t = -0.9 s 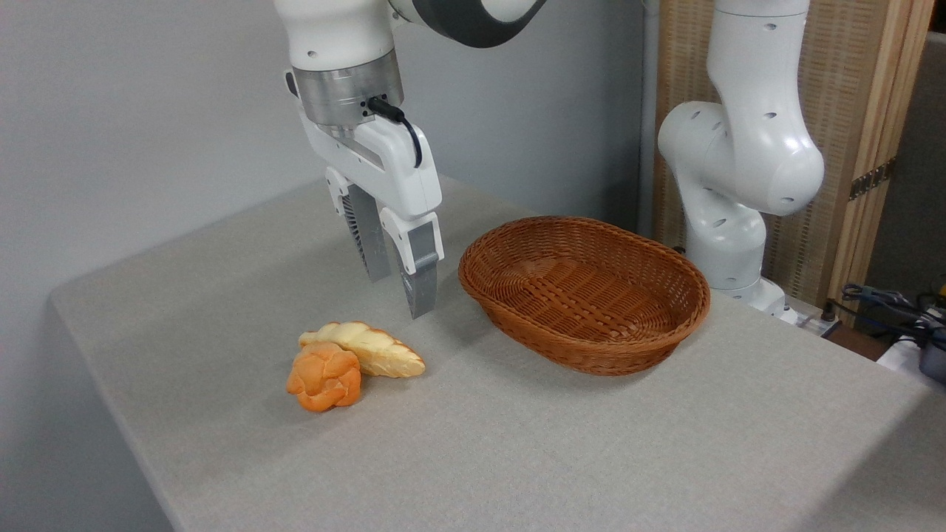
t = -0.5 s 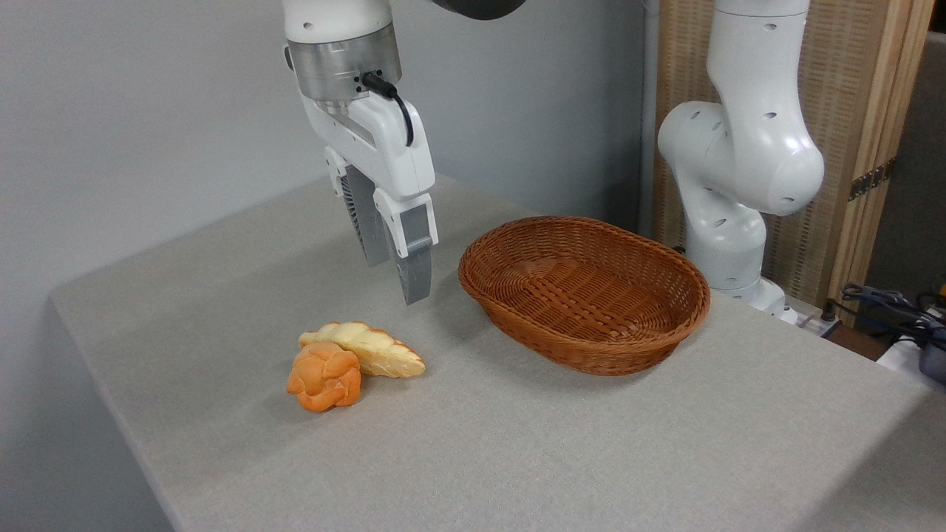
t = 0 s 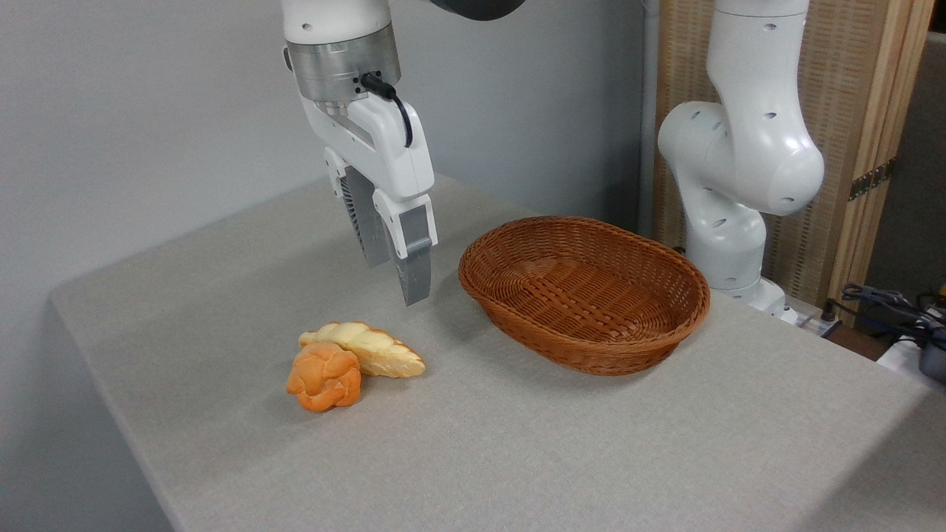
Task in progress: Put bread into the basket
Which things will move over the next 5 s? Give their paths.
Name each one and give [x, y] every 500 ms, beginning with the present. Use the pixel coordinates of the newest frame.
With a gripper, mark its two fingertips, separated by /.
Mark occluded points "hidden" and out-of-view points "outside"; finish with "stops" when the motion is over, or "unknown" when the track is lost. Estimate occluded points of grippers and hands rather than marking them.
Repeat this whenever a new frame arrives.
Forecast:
round orange knotted bun: [324, 377] [324, 377] [324, 377] [324, 377] [323, 378] [322, 378] [323, 380] [330, 376] [348, 328] [365, 279] [469, 235]
long golden braided bread: [364, 350] [364, 350] [364, 350] [364, 350] [362, 349] [361, 349] [361, 349] [360, 356] [357, 378] [353, 400] [353, 400]
white gripper with gray fingers: [417, 300]/[377, 265] [427, 308]/[387, 272] [398, 338]/[364, 298] [360, 372]/[334, 329] [346, 395]/[324, 351] [343, 406]/[322, 362] [342, 403]/[323, 364] [341, 382]/[330, 362] [360, 334]/[347, 314] [380, 285]/[364, 267] [477, 242]/[467, 226]

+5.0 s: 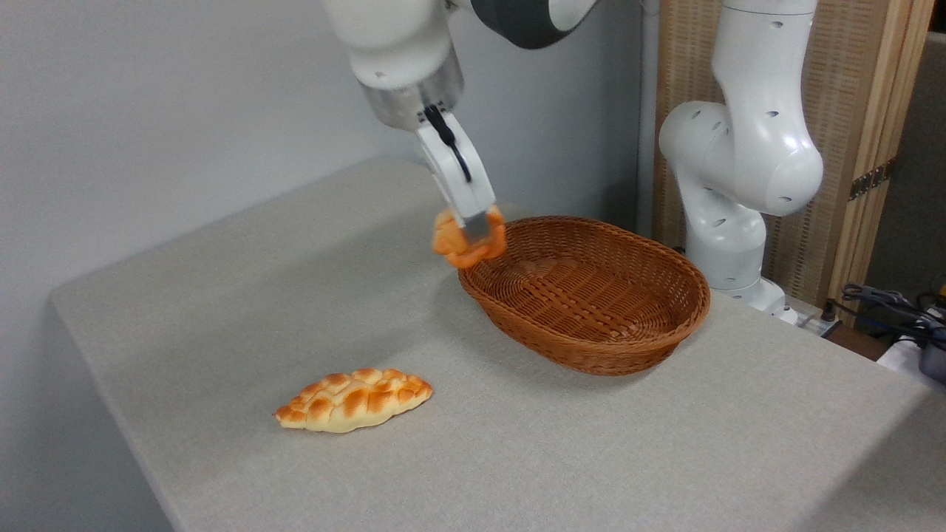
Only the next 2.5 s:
round orange knotted bun: [469, 235] [507, 270] [556, 251] stops
white gripper with gray fingers: [477, 242]/[467, 226] [517, 256]/[511, 242] [522, 273]/[506, 216] [486, 284]/[455, 236] [450, 294]/[404, 257] [429, 300]/[374, 269]

